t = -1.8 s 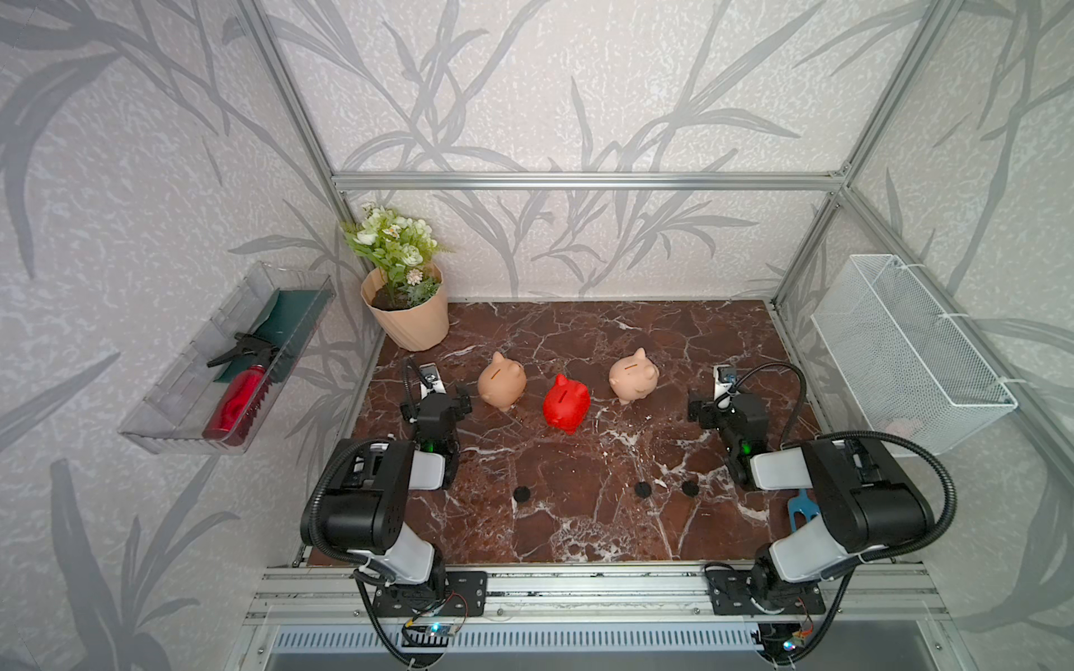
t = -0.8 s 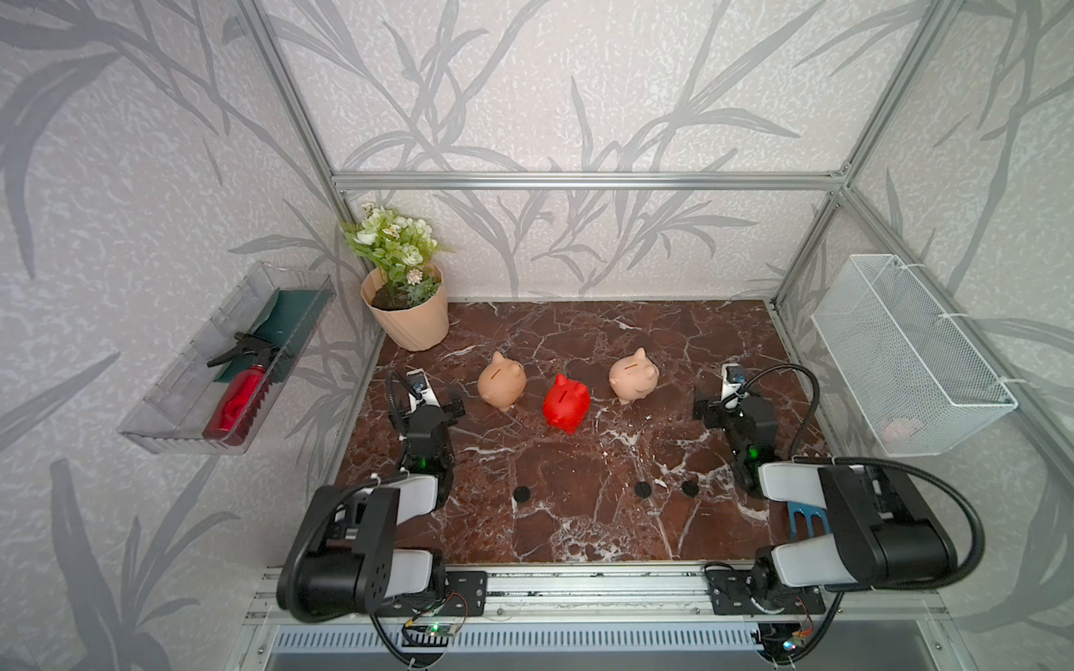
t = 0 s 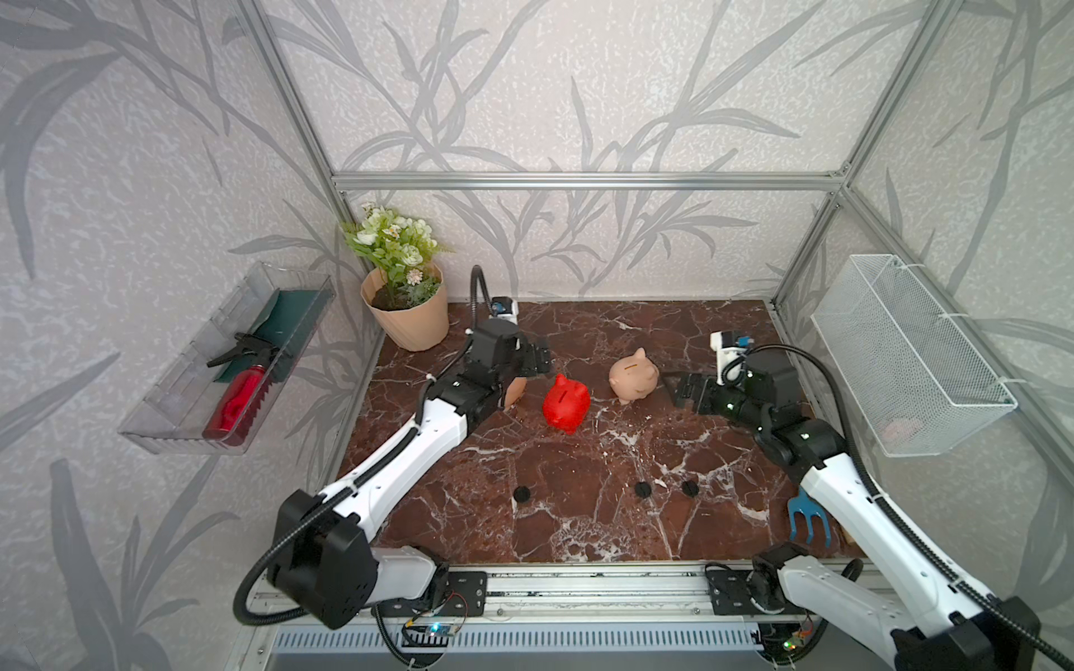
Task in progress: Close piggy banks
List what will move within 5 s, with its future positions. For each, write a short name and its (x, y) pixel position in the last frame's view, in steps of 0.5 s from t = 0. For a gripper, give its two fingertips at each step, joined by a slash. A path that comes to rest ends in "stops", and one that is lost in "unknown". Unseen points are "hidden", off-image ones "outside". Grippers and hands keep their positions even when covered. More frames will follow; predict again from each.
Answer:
left gripper: (508, 357)/(547, 356) (548, 376)/(587, 378) (548, 396)/(587, 405) (546, 398)/(583, 411) (554, 390)/(585, 402) (563, 383)/(580, 397) (567, 378)/(570, 396) (564, 377)/(564, 397) stops
right gripper: (661, 374)/(676, 404) (643, 432)/(658, 460) (644, 437)/(657, 463) (643, 438)/(656, 465) (641, 441)/(655, 467) (640, 450)/(652, 474) (639, 459)/(649, 481) (636, 472)/(648, 493) (634, 482)/(646, 502) stops

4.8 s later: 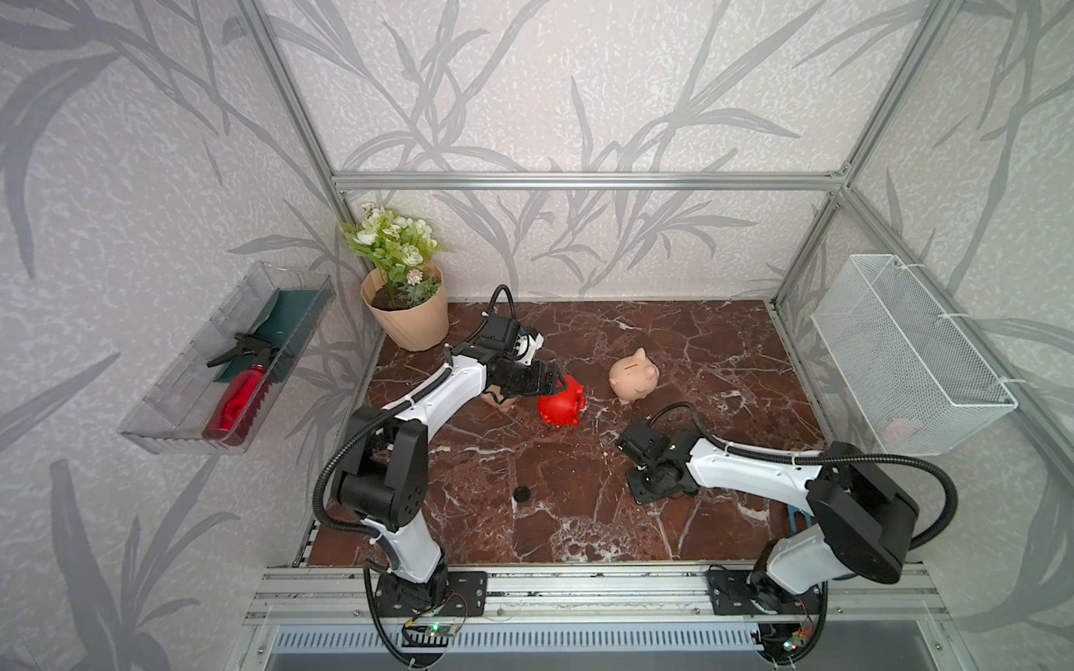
red piggy bank: (561, 401) (561, 401) (561, 401) (561, 401) (561, 401) (565, 405) (572, 414) (578, 422) (569, 419) stops
left gripper: (559, 374)/(559, 394) (559, 374)/(557, 394) (560, 376)/(560, 397) (561, 377)/(570, 398) (560, 377)/(571, 394) (564, 382)/(576, 397) (569, 390)/(584, 403) (574, 398)/(590, 412) (562, 389)/(575, 406) (560, 402)/(582, 420) (556, 409)/(581, 427)
right gripper: (633, 485)/(644, 500) (633, 486)/(643, 500) (631, 477)/(640, 494) (645, 444)/(649, 456) (647, 431)/(646, 443) (644, 424)/(641, 436) (641, 423)/(638, 435) (636, 426)/(632, 438) stops

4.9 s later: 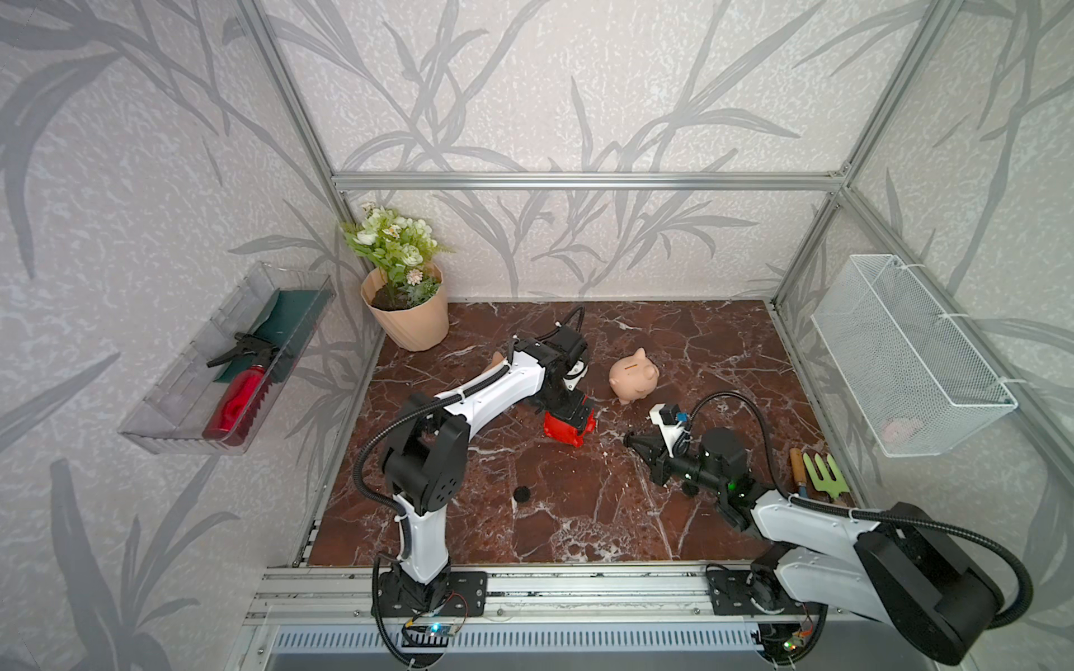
left gripper: (555, 409)/(581, 428) (561, 406)/(584, 423) (561, 406)/(584, 423) (567, 404)/(587, 418) (579, 404)/(594, 421) (586, 402)/(594, 424) stops

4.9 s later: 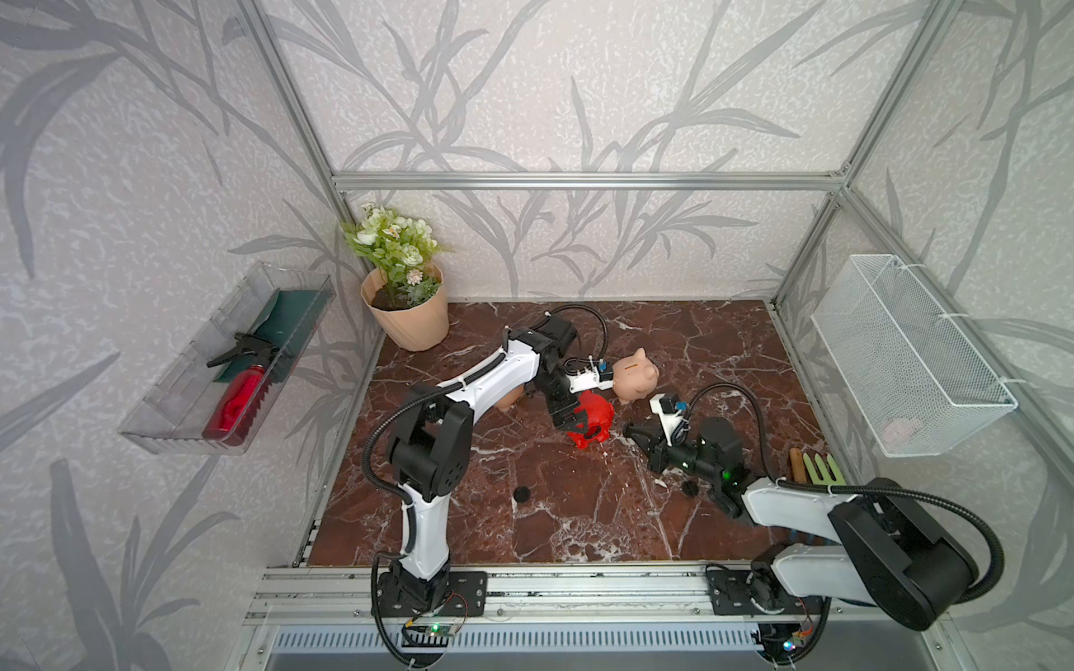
red piggy bank: (589, 418) (592, 419) (595, 425) (595, 426) (596, 426) (599, 428) (607, 429) stops
left gripper: (594, 401)/(581, 429) (597, 401)/(584, 431) (601, 406)/(590, 434) (602, 406)/(595, 433) (604, 406)/(595, 435) (608, 408)/(600, 435) (613, 411)/(608, 438) stops

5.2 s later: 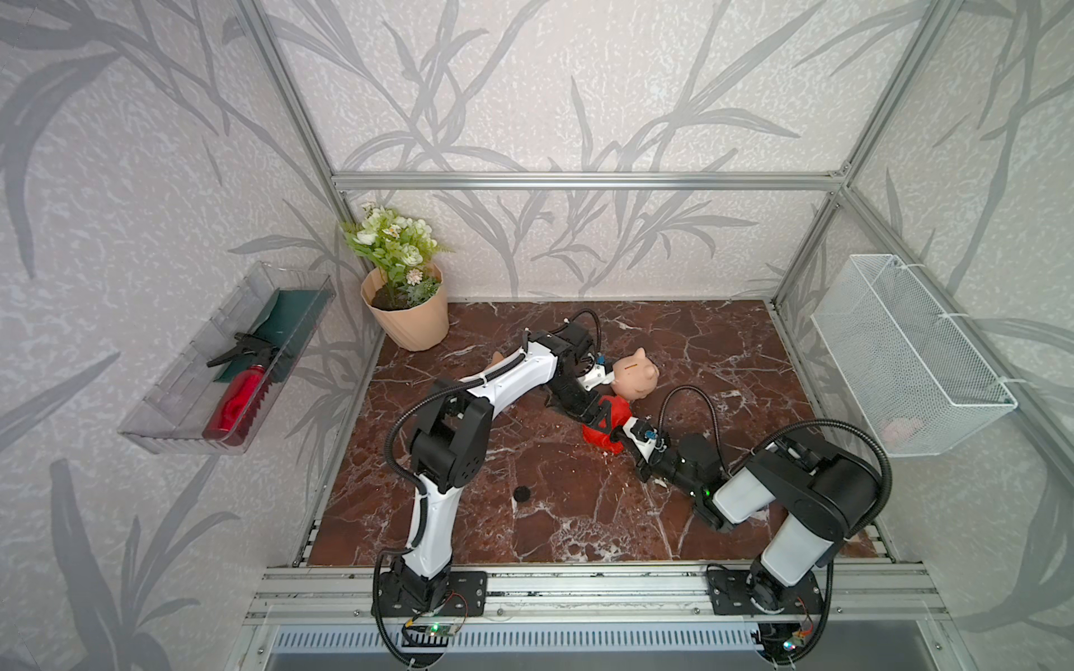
red piggy bank: (606, 421) (606, 418) (602, 416) (601, 413) (601, 411) (600, 412) (599, 413) (597, 428) (589, 441) stops
left gripper: (613, 404)/(607, 431) (611, 404)/(602, 434) (606, 394)/(599, 416) (609, 388)/(601, 403) (609, 388)/(605, 404) (607, 389)/(605, 406) (604, 391)/(602, 409) (599, 409)/(597, 429) (594, 421)/(592, 441) stops
right gripper: (621, 429)/(616, 440) (621, 428)/(616, 438) (619, 424)/(614, 434) (616, 421)/(611, 431) (616, 420)/(611, 430) (616, 419)/(611, 429) (616, 419)/(611, 429) (618, 433)/(613, 443) (611, 448)/(606, 458) stops

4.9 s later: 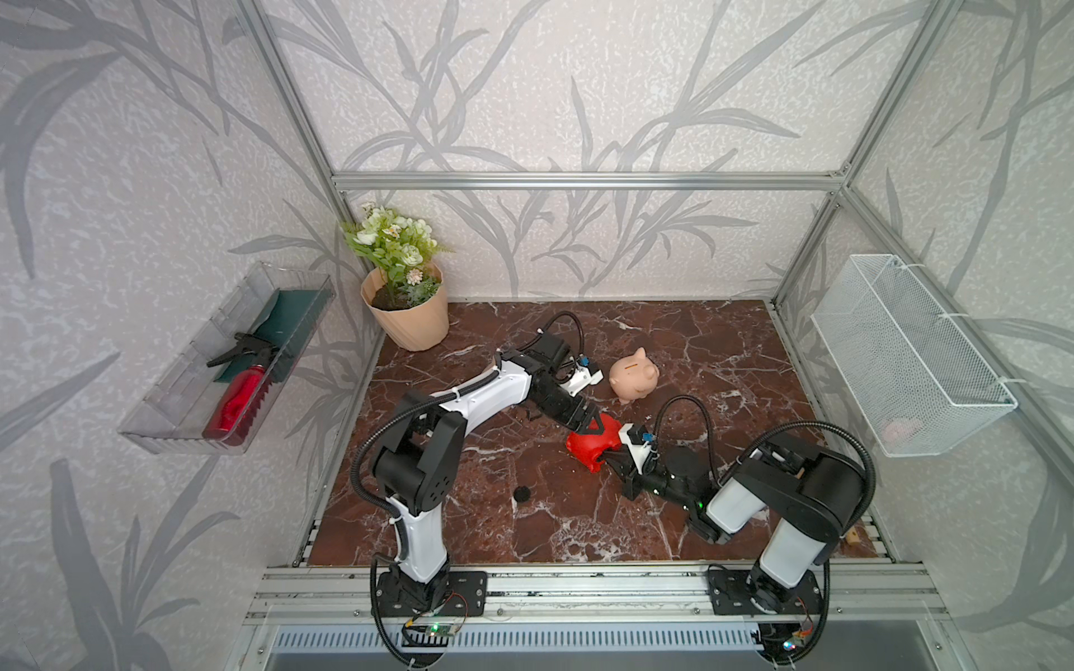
red piggy bank: (594, 441) (597, 443) (597, 443) (597, 443) (597, 441) (599, 441) (599, 441) (600, 441) (597, 432) (579, 394) (569, 362)
left gripper: (599, 418)/(597, 436) (601, 421)/(597, 440) (601, 421)/(599, 440) (601, 421)/(599, 440) (601, 422)/(601, 444) (599, 416)/(593, 439) (612, 426)/(603, 451) (619, 433)/(606, 457) (617, 426)/(602, 449) (601, 391)/(591, 411) (589, 357)/(581, 376)
right gripper: (609, 450)/(606, 460) (613, 453)/(609, 461) (614, 452)/(611, 461) (616, 451)/(613, 461) (616, 450)/(613, 461) (637, 444)/(641, 460) (663, 427)/(669, 450) stops

